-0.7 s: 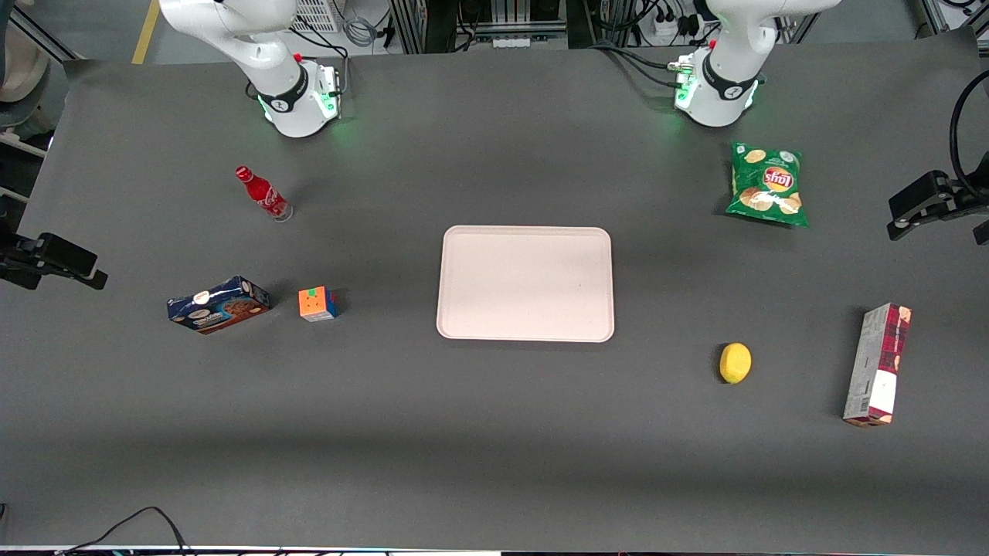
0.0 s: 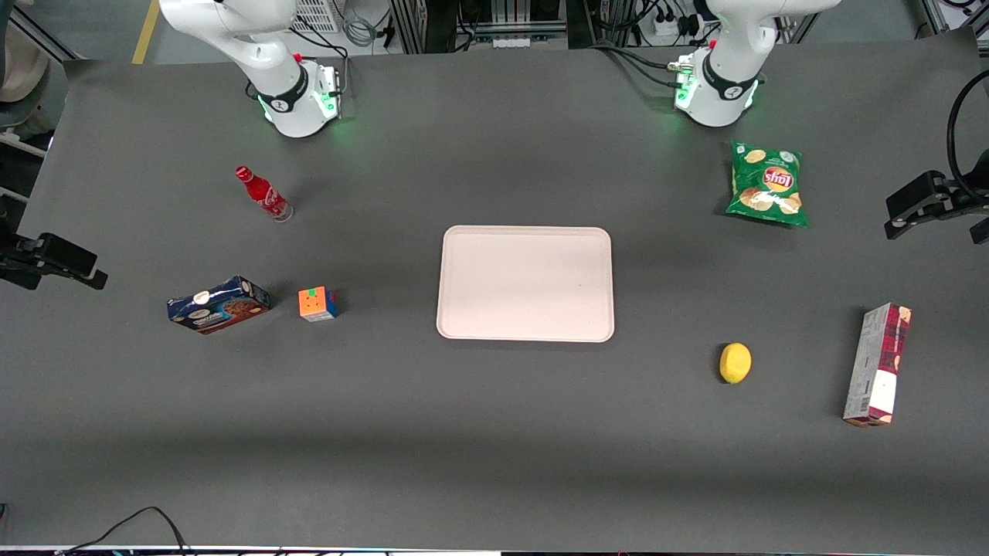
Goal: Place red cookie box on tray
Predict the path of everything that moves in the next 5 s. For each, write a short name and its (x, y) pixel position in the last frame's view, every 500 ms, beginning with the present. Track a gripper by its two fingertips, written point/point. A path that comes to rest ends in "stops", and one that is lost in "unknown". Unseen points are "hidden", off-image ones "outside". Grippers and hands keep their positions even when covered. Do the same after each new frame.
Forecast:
red cookie box: (878, 365) (878, 365) (878, 365) (878, 365) (878, 365) (878, 365) (878, 365) (878, 365) (877, 365) (876, 365) (861, 352)
gripper: (890, 232)/(969, 236) (924, 242)/outside (918, 275)/(984, 293) (899, 311)/(958, 335) (877, 333)/(930, 357) (859, 345)/(907, 369) (852, 348)/(898, 371) (858, 358)/(896, 377) (868, 363)/(892, 375) (875, 368)/(882, 372) (868, 355)/(874, 359)

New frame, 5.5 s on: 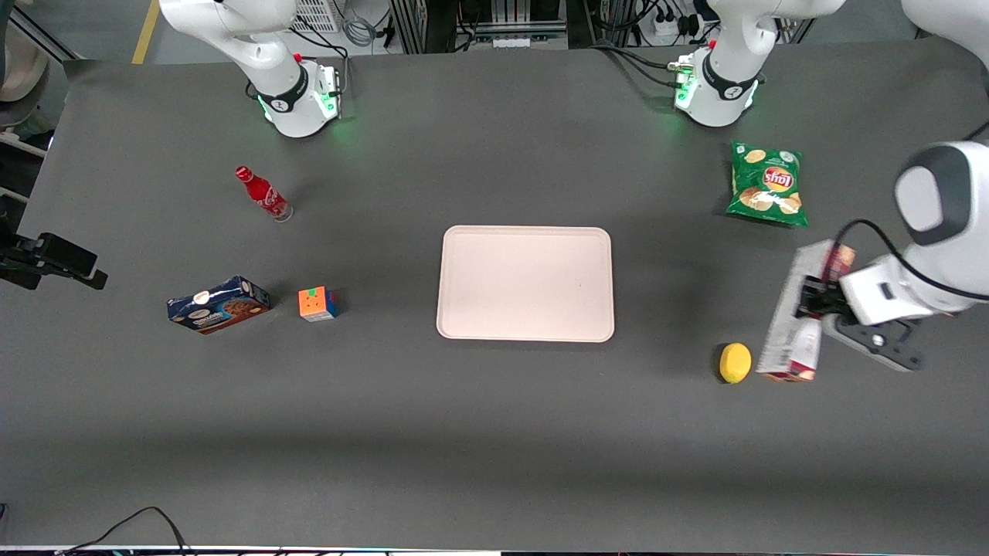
red cookie box: (804, 310) (691, 270) (619, 259) (604, 269) (598, 273) (594, 275) stops
gripper: (798, 313)/(805, 316) (676, 269)/(683, 271) (607, 262)/(614, 263) (599, 268)/(605, 268) (592, 275)/(599, 275) (588, 276)/(594, 277) (586, 279)/(601, 280) (575, 281)/(618, 283) (595, 280)/(645, 275) (705, 265)/(763, 259) (861, 218)/(930, 216)

